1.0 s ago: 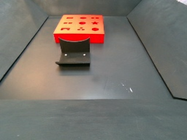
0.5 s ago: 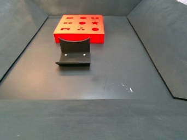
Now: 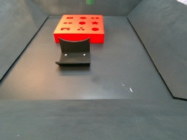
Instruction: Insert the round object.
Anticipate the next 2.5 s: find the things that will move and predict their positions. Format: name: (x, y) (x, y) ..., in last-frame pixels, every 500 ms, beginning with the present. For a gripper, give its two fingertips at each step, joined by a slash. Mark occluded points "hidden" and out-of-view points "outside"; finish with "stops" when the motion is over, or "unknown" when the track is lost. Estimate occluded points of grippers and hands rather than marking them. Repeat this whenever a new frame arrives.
green cylinder peg: (90, 1) (84, 4) (80, 9) (80, 10) (81, 13) (84, 15)
robot gripper: outside outside (75, 6)/(84, 6) (75, 7)/(84, 7) (77, 10)/(85, 10) (79, 13)/(88, 13)

